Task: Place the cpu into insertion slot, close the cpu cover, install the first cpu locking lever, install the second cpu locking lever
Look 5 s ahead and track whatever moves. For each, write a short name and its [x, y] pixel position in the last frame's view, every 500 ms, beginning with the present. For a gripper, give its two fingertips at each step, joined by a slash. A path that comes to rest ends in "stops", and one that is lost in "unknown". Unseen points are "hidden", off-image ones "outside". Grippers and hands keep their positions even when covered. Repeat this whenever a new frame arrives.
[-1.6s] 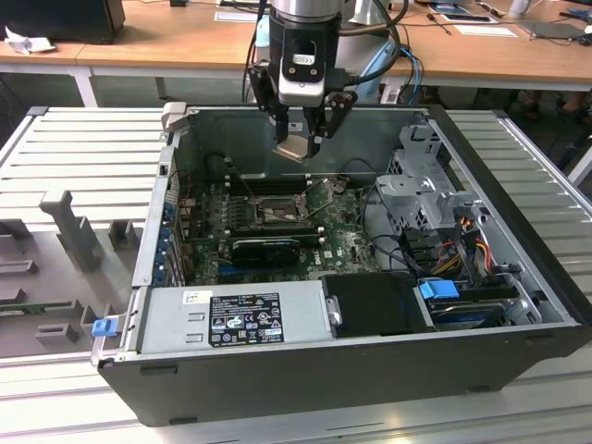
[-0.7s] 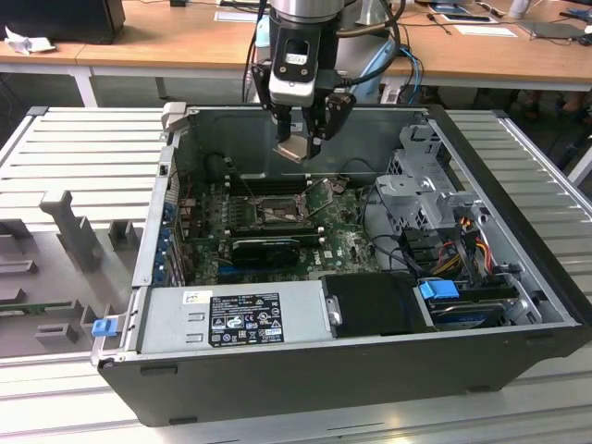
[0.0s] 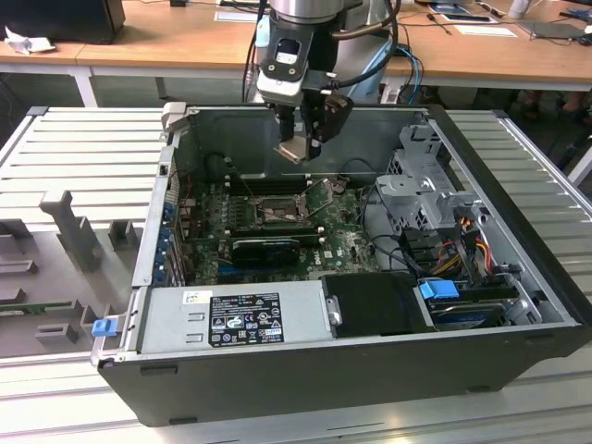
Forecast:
square silver CPU: [297, 150] [298, 151] [298, 152] [299, 153] [299, 154] [301, 155] [302, 156] [301, 161] [300, 164] stops
gripper: [311, 159]/[289, 143] [310, 160]/[291, 144] [310, 162]/[293, 144] [309, 163]/[295, 145] [308, 165]/[297, 146] [306, 167]/[300, 148] [305, 169]/[301, 149] [305, 175]/[300, 155] [304, 176]/[300, 156] [303, 179]/[300, 159] [303, 181]/[299, 161]

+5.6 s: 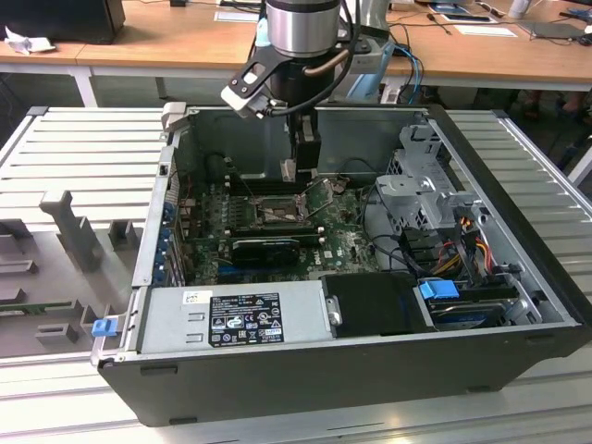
square silver CPU: [300, 170] [299, 172] [299, 173] [298, 175] [298, 177] [297, 180] [296, 183] [295, 185] [294, 188] [292, 191] [290, 194]
gripper: [303, 183]/[299, 163] [303, 184]/[299, 165] [302, 186]/[299, 167] [302, 188]/[298, 168] [302, 190]/[298, 171] [300, 194]/[297, 175] [299, 196]/[296, 176] [297, 198]/[294, 178] [296, 200]/[293, 180] [295, 203]/[292, 184] [288, 209]/[285, 190]

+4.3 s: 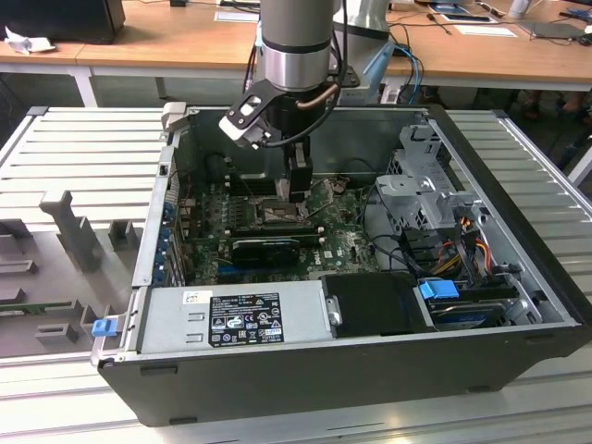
square silver CPU: [293, 190] [291, 193] [289, 195] [286, 198] [283, 201] [279, 202] [279, 205] stops
gripper: [296, 202]/[293, 182] [289, 208]/[286, 188] [287, 211]/[285, 191] [287, 211]/[284, 192] [282, 213]/[280, 194] [281, 215]/[279, 196] [280, 218]/[279, 199] stops

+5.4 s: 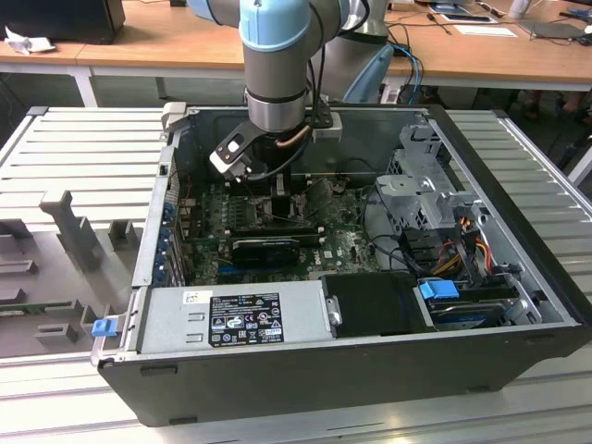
gripper: [281, 223]/[279, 201] [281, 220]/[280, 198] [281, 216]/[280, 198] [281, 210]/[280, 205] [280, 206]/[280, 206] [281, 205]/[281, 204] [281, 204]/[281, 203] [285, 203]/[285, 203] [290, 203]/[290, 203] [292, 202]/[292, 202] [293, 199]/[293, 199]

